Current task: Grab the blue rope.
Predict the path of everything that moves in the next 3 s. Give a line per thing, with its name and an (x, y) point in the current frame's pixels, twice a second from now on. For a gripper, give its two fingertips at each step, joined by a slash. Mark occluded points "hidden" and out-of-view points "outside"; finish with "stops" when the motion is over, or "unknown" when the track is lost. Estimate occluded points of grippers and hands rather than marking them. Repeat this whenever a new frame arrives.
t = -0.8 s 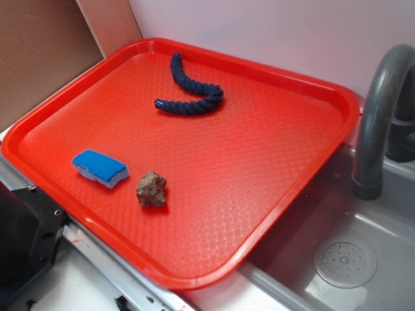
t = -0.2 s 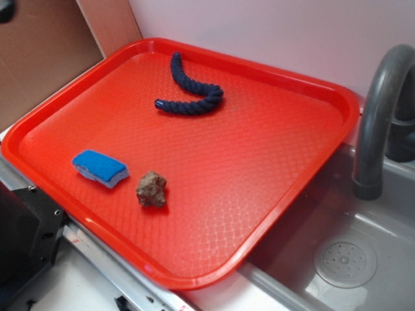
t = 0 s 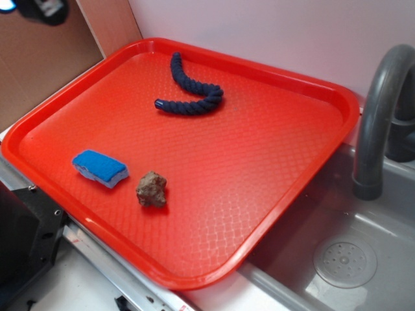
dark blue rope: (191, 89) (191, 89) (191, 89) (191, 89) (191, 89) (191, 90) (172, 97)
robot's right gripper: (19, 4)/(58, 11) (92, 35)/(147, 29) (144, 62)/(193, 54) (160, 75)/(205, 65) (175, 80)/(217, 69) (182, 87)/(213, 79) (180, 87)/(198, 86)

